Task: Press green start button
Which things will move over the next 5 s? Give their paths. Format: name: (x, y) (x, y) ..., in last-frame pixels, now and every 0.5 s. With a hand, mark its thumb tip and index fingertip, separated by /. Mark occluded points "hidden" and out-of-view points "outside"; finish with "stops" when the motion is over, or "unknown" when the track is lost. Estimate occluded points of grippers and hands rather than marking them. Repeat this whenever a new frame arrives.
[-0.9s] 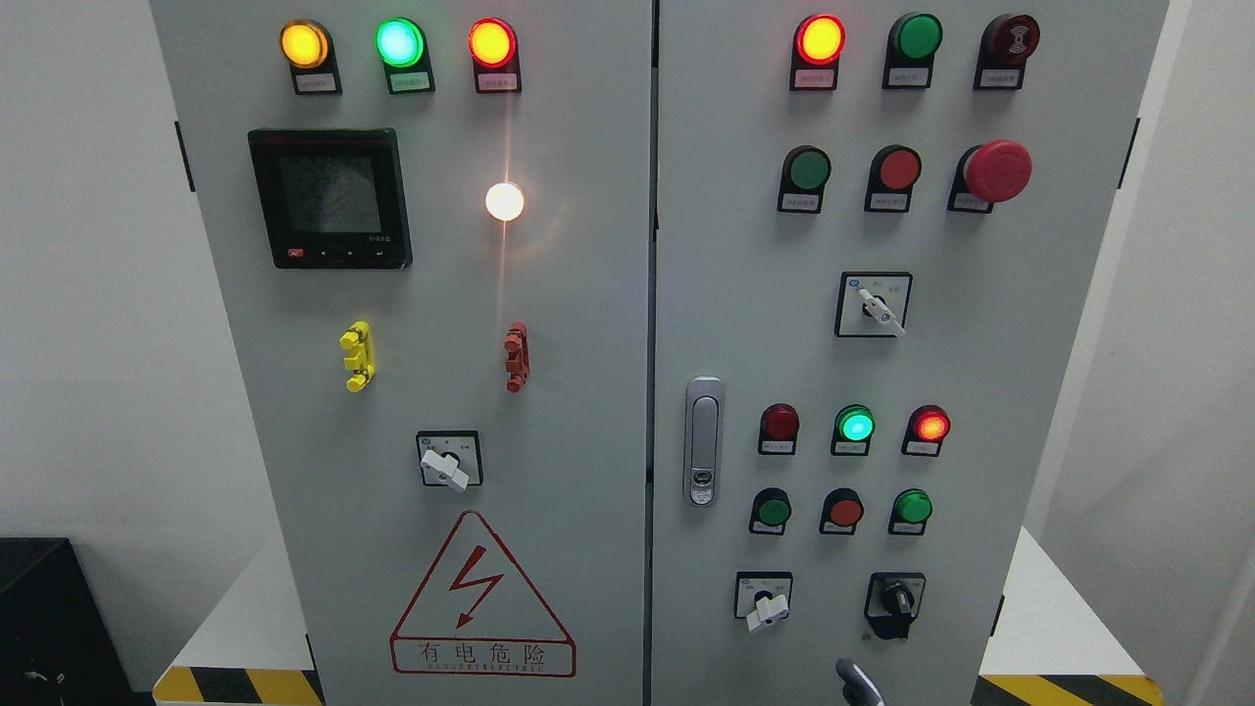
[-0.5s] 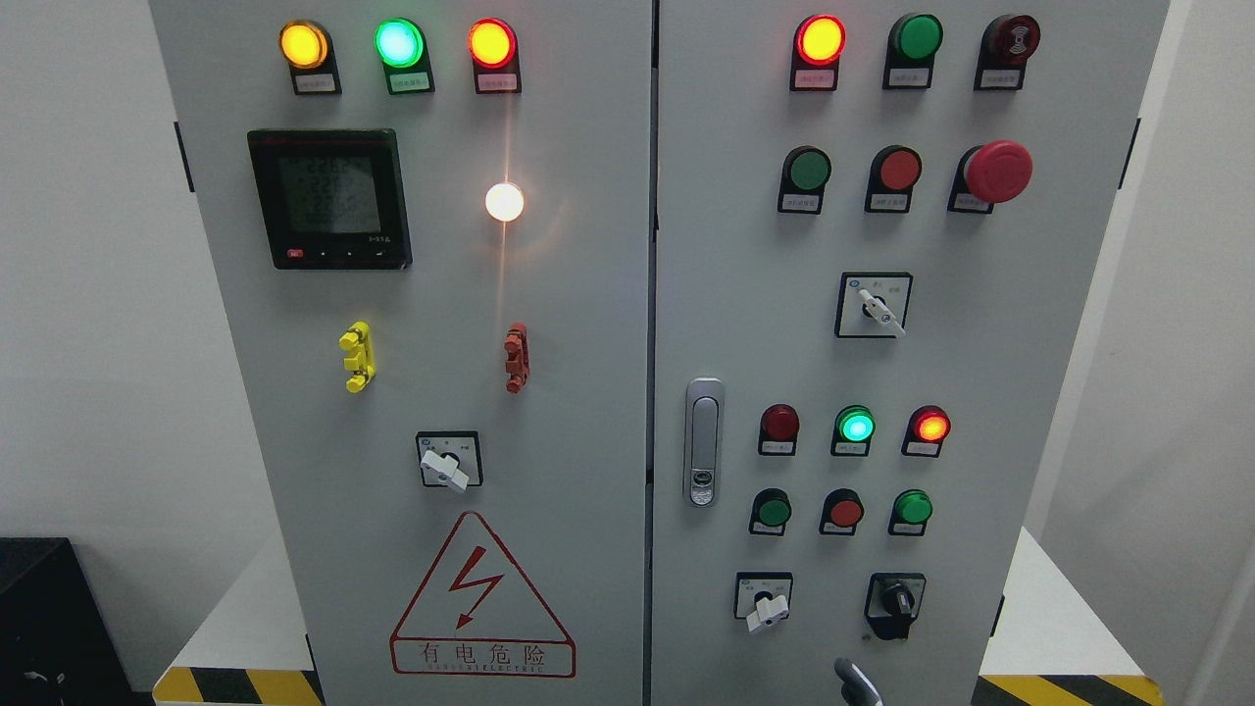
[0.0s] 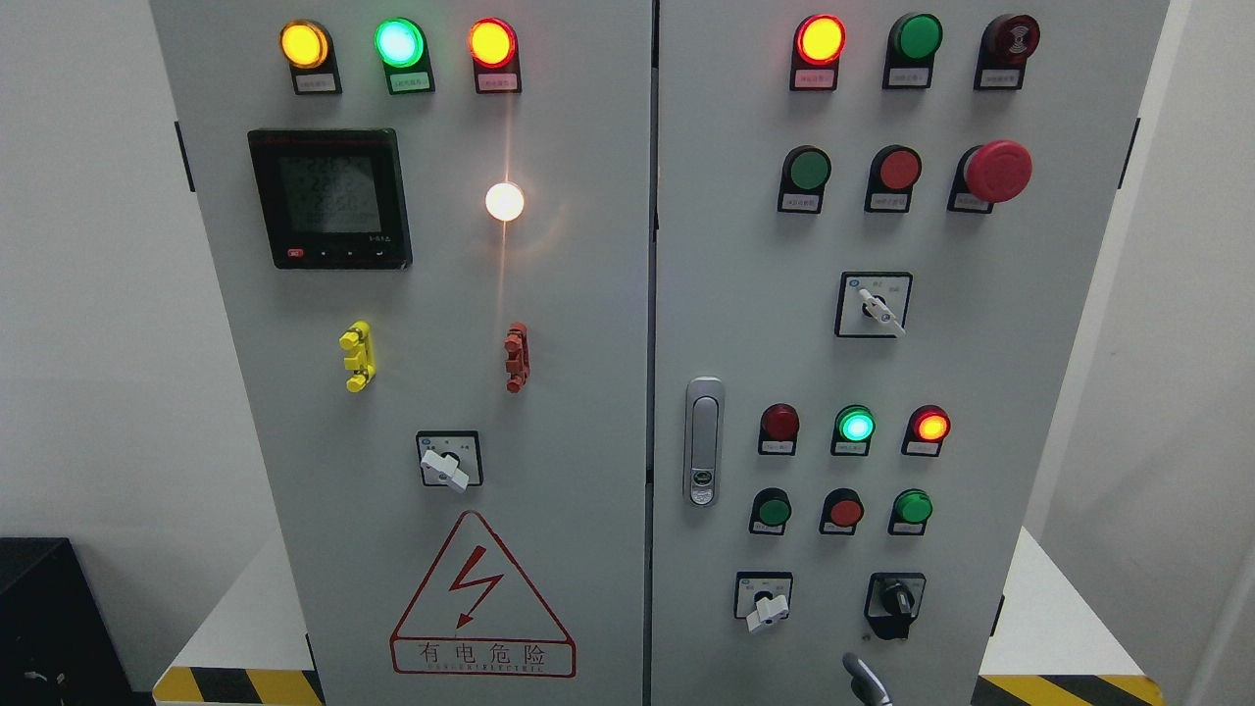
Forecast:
right robot hand: (804, 704)/(849, 657) (808, 704)/(869, 633) (787, 699)/(854, 595) (771, 679)/(838, 561) (761, 649)/(819, 541) (751, 629)/(804, 526) (740, 624)/(792, 519) (730, 619)/(781, 511) (724, 616)/(775, 506) (726, 616)/(775, 508) (739, 626)/(788, 520)

